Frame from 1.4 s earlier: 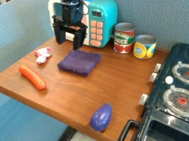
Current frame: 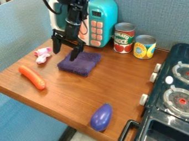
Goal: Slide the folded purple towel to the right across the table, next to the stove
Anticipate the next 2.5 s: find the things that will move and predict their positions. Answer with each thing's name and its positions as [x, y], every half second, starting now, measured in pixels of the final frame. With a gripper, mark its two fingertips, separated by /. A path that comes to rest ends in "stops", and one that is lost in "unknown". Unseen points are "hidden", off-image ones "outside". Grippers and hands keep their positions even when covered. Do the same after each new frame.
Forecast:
folded purple towel: [79, 63] [82, 64] [87, 66] [106, 74] [117, 80] [120, 81]
black robot gripper: [56, 53]/[72, 60] [66, 61]/[81, 67] [72, 65]/[87, 71] [91, 73]/[106, 79] [100, 78]/[116, 85] [102, 72]/[119, 79]

